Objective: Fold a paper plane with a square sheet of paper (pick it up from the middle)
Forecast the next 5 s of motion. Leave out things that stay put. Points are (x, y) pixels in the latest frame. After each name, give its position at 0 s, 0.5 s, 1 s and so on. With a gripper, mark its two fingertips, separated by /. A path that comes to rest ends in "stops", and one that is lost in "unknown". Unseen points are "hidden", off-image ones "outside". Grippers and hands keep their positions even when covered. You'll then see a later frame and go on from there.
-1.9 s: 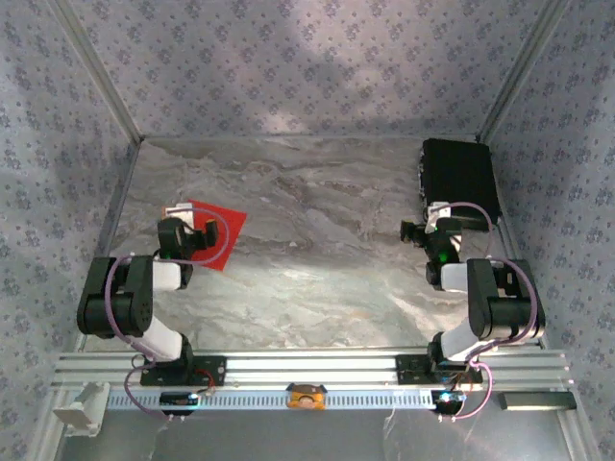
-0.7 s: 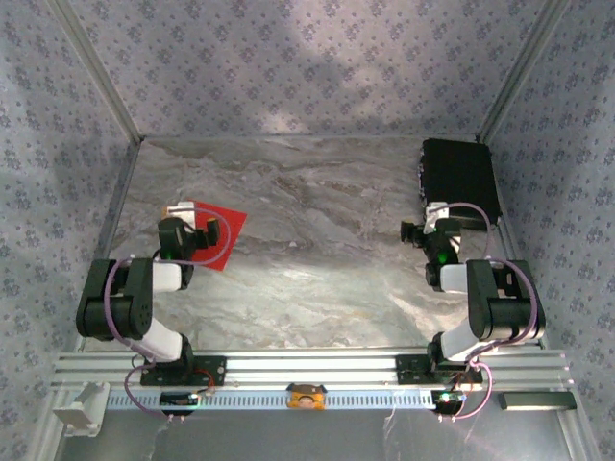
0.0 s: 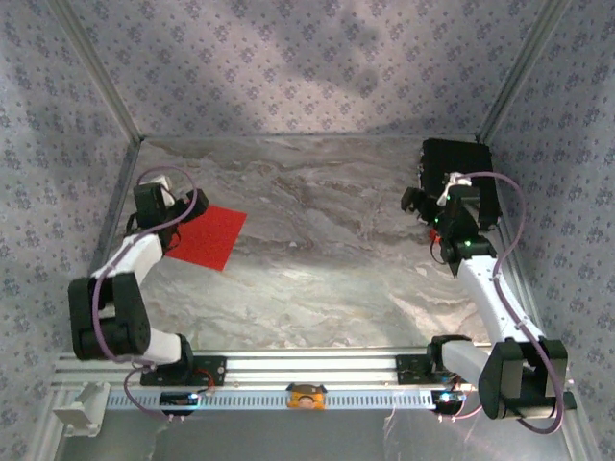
red square paper sheet: (205, 233) (205, 233) (233, 240) (250, 247) (267, 255) (273, 256) (287, 260) stops
robot's left gripper: (173, 211)/(200, 197) (201, 228)/(220, 213) (231, 236)/(252, 220) (256, 243)/(283, 227) (250, 237)/(276, 225) (263, 248)/(290, 241) (275, 253)/(303, 239) (269, 237)/(297, 228) (271, 250)/(300, 247) (270, 255)/(301, 253) (272, 253)/(304, 252)
robot's right gripper: (411, 192)/(442, 203) (375, 212)/(400, 222) (365, 217)/(389, 225) (359, 224)/(385, 233) (356, 223)/(381, 231) (355, 225)/(380, 234) (358, 223)/(383, 233) (355, 222)/(381, 232) (355, 224)/(380, 234) stops

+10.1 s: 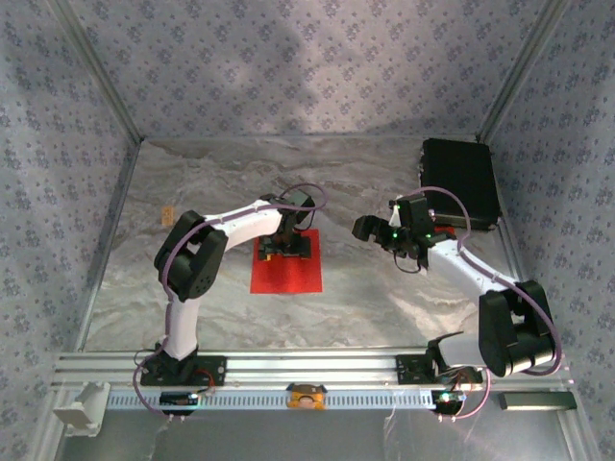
red square paper sheet: (286, 261) (288, 260) (295, 257) (308, 253) (326, 249) (331, 250) (328, 252) (323, 253) (320, 254) stops
robot's left gripper: (271, 259)/(301, 258) (276, 258)/(298, 258) (290, 255)/(301, 254) (312, 242)/(321, 240) (326, 242)/(334, 238) (325, 249)/(333, 244) (317, 253)/(327, 247) (308, 255)/(325, 248) (299, 252)/(314, 247) stops
robot's right gripper: (356, 230)/(382, 241) (356, 230)/(382, 241) (360, 227)/(386, 239) (369, 220)/(396, 234) (367, 223)/(391, 236) (360, 224)/(381, 237) (353, 233)/(372, 245) (352, 231)/(371, 242) (348, 236)/(365, 246) stops

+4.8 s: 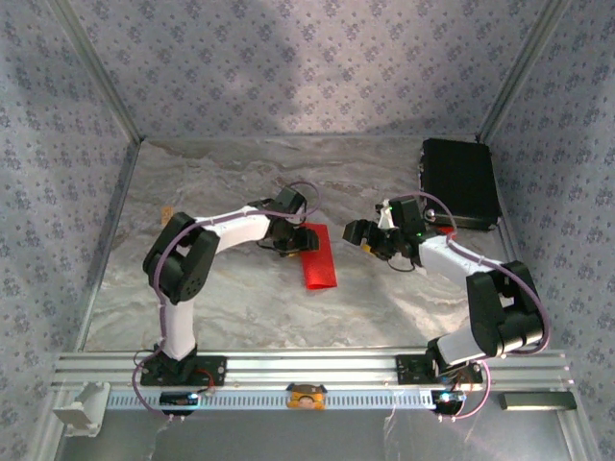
robot's left gripper: (298, 253)/(313, 250) (297, 253)/(313, 250) (297, 254)/(313, 251) (297, 254)/(313, 251) (297, 254)/(313, 252) (297, 254)/(313, 252) (297, 255)/(314, 252) (298, 255)/(314, 253) (296, 247)/(315, 243) (318, 238)/(318, 238) (317, 248)/(317, 248)
robot's right gripper: (344, 236)/(362, 246) (344, 238)/(363, 249) (344, 238)/(363, 249) (344, 239)/(363, 250) (343, 243)/(355, 250) (331, 251)/(331, 252) (323, 252)/(323, 252) (324, 255)/(325, 256) (328, 256)/(328, 256) stops

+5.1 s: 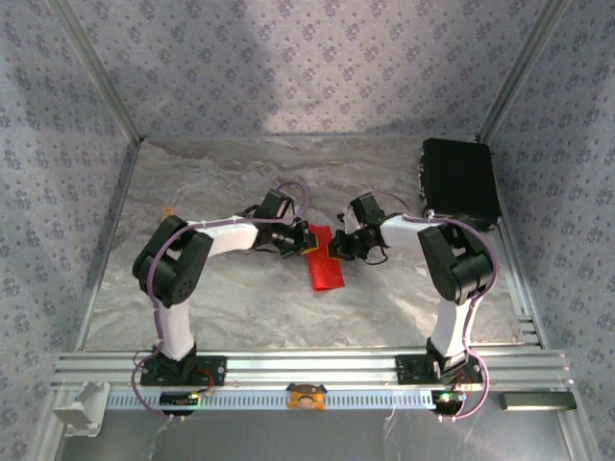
robot's left gripper: (317, 248)/(317, 248) (311, 256)/(311, 256) (309, 249)/(309, 249) (308, 248)/(308, 248) (309, 238)/(309, 238) (306, 238)/(306, 238) (301, 232)/(301, 232) (298, 228)/(298, 228) (294, 225)/(294, 224) (321, 243)/(321, 243) (315, 260)/(315, 260)

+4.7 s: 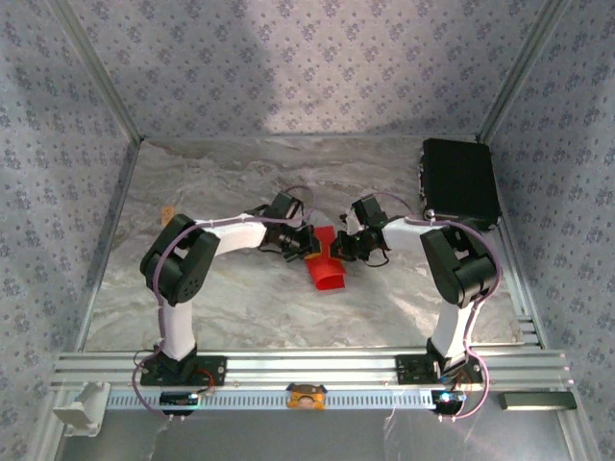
robot's left gripper: (319, 254)/(319, 254) (314, 261)/(315, 260) (315, 254)/(316, 253) (312, 270)/(313, 270) (313, 269)/(313, 268) (313, 276)/(313, 275) (309, 273)/(311, 273) (316, 276)/(317, 275) (312, 286)/(313, 285) (314, 281)/(316, 281) (317, 290)/(319, 289)

